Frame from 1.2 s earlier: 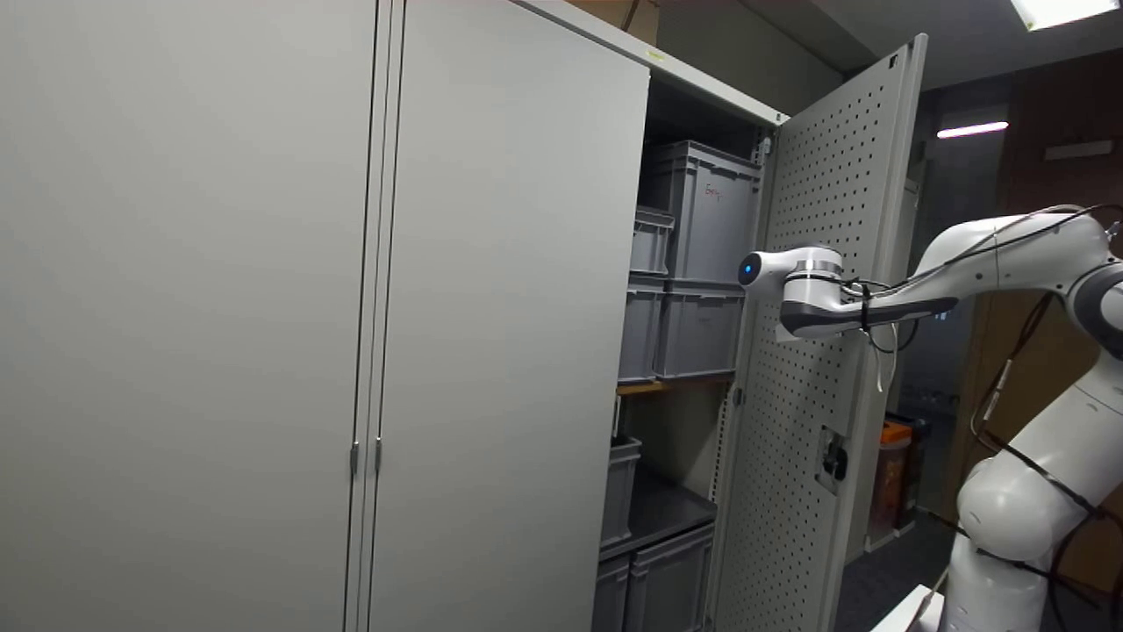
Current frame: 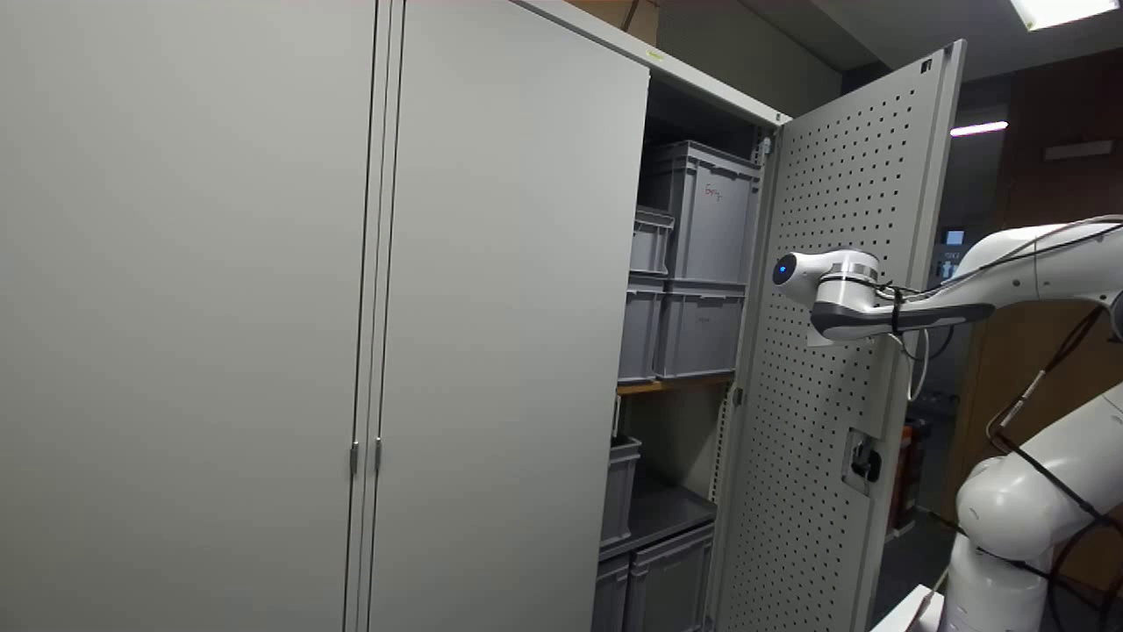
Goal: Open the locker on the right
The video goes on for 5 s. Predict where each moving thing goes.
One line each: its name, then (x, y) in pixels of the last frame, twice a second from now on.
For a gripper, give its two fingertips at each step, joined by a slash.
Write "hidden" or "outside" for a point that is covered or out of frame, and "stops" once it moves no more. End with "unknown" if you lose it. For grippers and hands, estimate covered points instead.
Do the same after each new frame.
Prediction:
gripper: (884, 329)/(884, 329) (887, 330)/(887, 330) (858, 330)/(857, 330) (815, 329)/(815, 329) (771, 328)/(771, 328) (746, 329)/(746, 329) (739, 333)/(738, 333) (740, 345)/(740, 345) (746, 355)/(746, 355) stops

